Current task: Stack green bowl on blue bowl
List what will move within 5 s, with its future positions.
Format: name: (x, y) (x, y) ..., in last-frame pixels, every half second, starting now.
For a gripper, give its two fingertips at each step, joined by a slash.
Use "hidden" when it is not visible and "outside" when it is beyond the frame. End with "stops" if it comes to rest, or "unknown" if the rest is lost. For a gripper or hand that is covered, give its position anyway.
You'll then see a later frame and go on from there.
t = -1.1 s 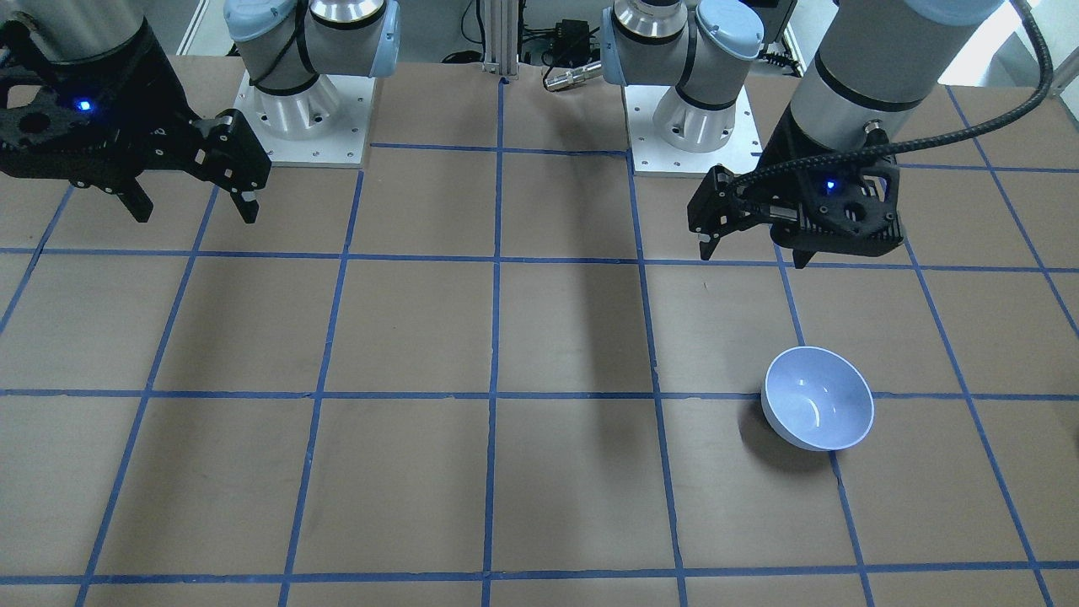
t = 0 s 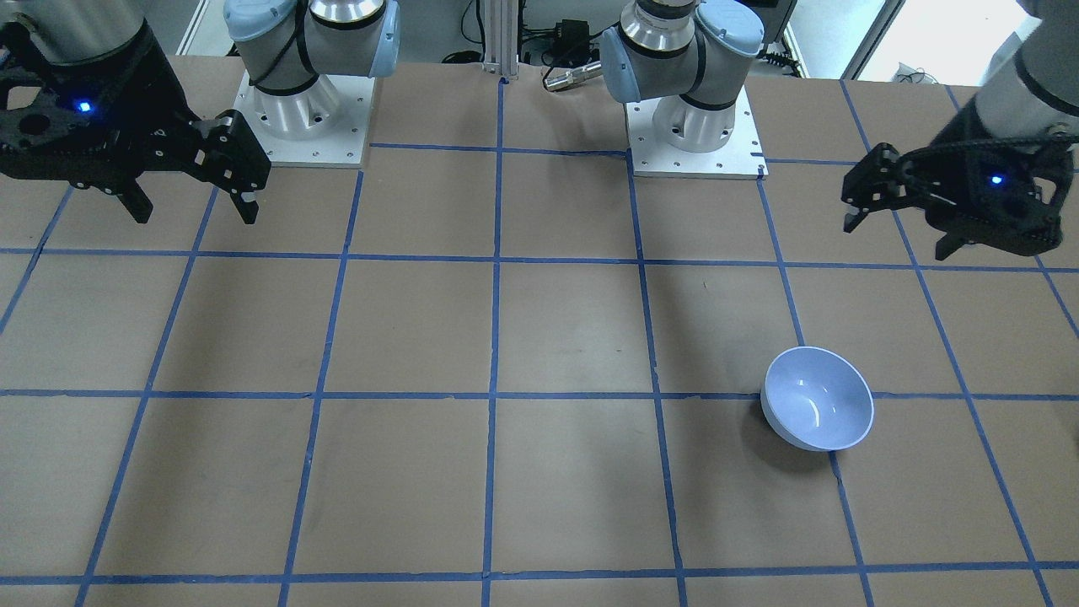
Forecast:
robot's left gripper: (932, 252)/(850, 226) (1061, 271)/(992, 223) outside outside outside outside outside outside outside outside (995, 329)/(992, 326)

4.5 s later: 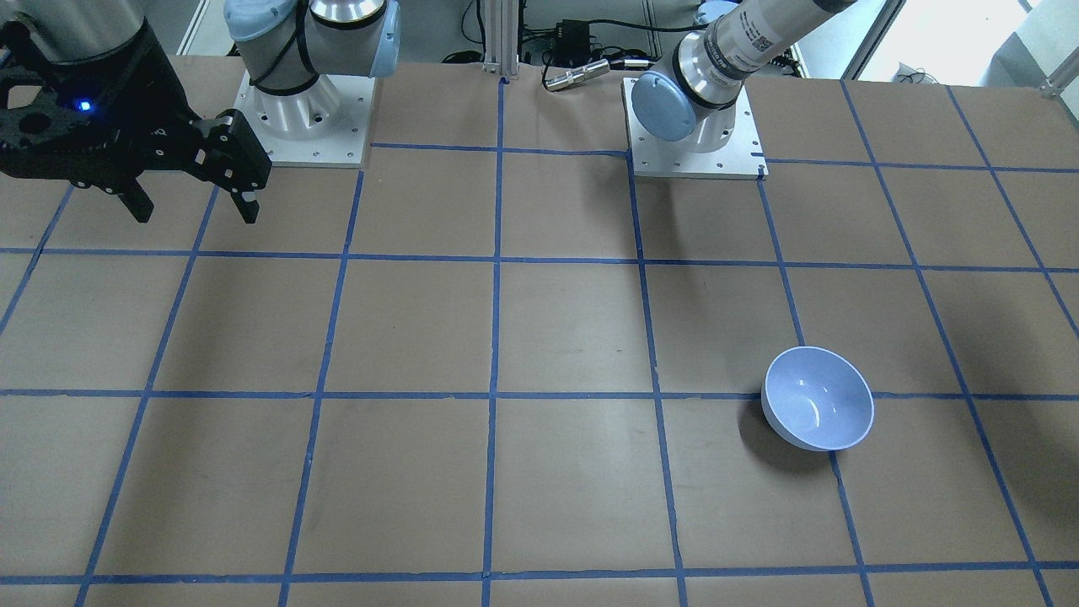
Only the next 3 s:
green bowl: hidden hidden (918, 356) (866, 376) (824, 393) stops
robot's left gripper: outside (995, 329)/(992, 326) (870, 316)/(867, 313) (817, 341)/(815, 338) (821, 361)/(801, 336) (873, 336)/(822, 286) (878, 263)/(802, 224)

